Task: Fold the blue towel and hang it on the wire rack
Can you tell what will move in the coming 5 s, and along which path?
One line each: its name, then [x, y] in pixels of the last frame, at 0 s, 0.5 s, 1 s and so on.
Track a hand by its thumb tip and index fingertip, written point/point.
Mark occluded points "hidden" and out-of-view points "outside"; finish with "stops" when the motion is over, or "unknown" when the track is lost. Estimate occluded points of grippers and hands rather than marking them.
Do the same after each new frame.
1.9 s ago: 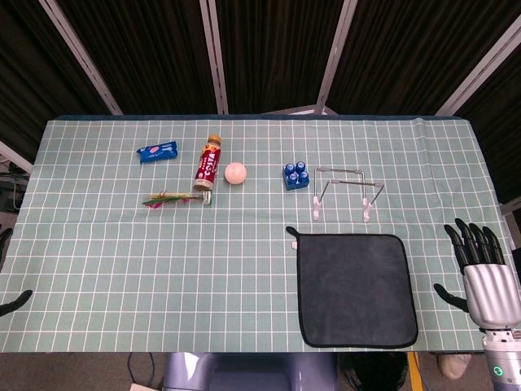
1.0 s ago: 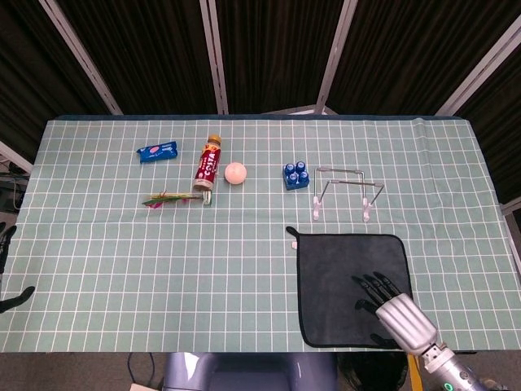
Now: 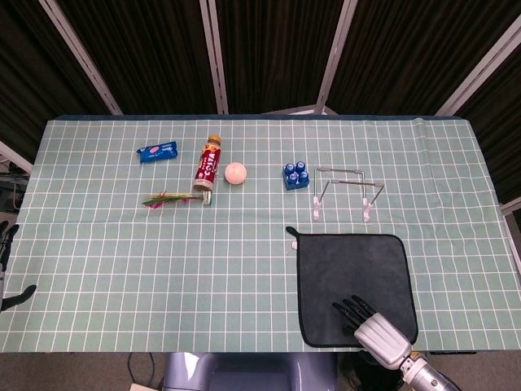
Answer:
blue and grey towel: [355, 290] [355, 290] [355, 290] [355, 289] [354, 288] [354, 280] [354, 271] [353, 264] [352, 261] stops
right robot hand: [357, 352]/[344, 328] [358, 350]/[346, 328] [358, 346]/[348, 328] [357, 339]/[349, 327] [355, 331]/[348, 321] [356, 304]/[352, 292] [355, 272]/[352, 259] [350, 247]/[347, 236] [347, 237]/[345, 227] [345, 232]/[343, 223] [348, 244]/[343, 223]

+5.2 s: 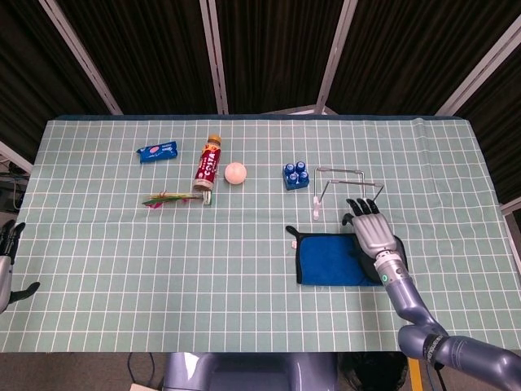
right robot hand: [351, 252]/[344, 223] [372, 275]/[362, 244] [394, 290]/[379, 267] [388, 283]/[378, 267] [386, 275]/[380, 263] [390, 257]/[388, 246] [397, 249]/[400, 231] [386, 255]/[392, 205] [348, 264]/[332, 220] [308, 263]/[293, 247] [304, 266]/[292, 256]

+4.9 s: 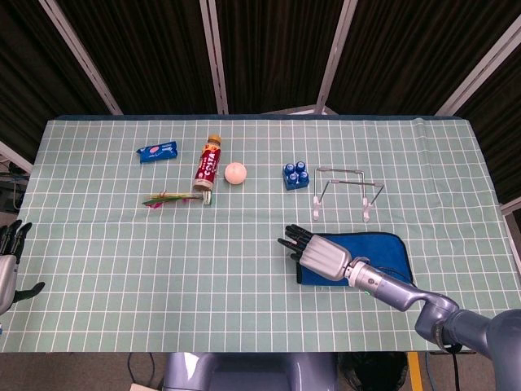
blue and grey towel: [353, 259] [353, 259] [353, 259] [353, 259] [353, 259] [353, 259] [351, 259] [344, 256] [335, 243] [345, 211] [356, 203]
right robot hand: [304, 266]/[291, 256] [304, 266]/[292, 257] [300, 266]/[287, 259] [300, 265]/[291, 258] [301, 265]/[294, 259] [300, 265]/[294, 260] [300, 265]/[294, 259] [303, 251]/[297, 244] [318, 226]/[311, 216] [354, 201]/[350, 187] [364, 187]/[361, 173]

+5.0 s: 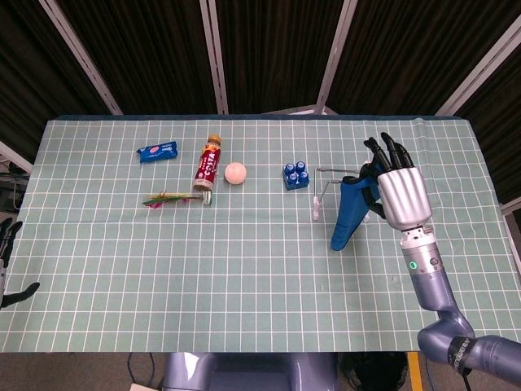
blue and grey towel: [356, 203] [346, 198] [361, 185] [379, 201] [395, 204] [375, 198] [361, 189] [352, 182] [347, 177] stops
right robot hand: [364, 187]/[361, 173] [361, 179]/[362, 163] [380, 165]/[384, 149] [401, 181]/[406, 164] [418, 187]/[426, 169] [385, 170]/[388, 155] [369, 153]/[373, 139] [365, 144]/[369, 131] [359, 137]/[363, 124] [351, 138]/[355, 125] [353, 135]/[356, 121]

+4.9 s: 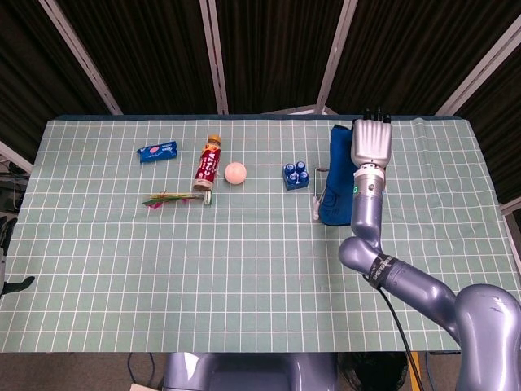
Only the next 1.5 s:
blue and grey towel: [344, 176] [344, 177] [349, 200] [349, 200]
right robot hand: [353, 134]/[356, 121] [354, 135]/[358, 120] [345, 152]/[357, 97] [375, 200]/[386, 139]

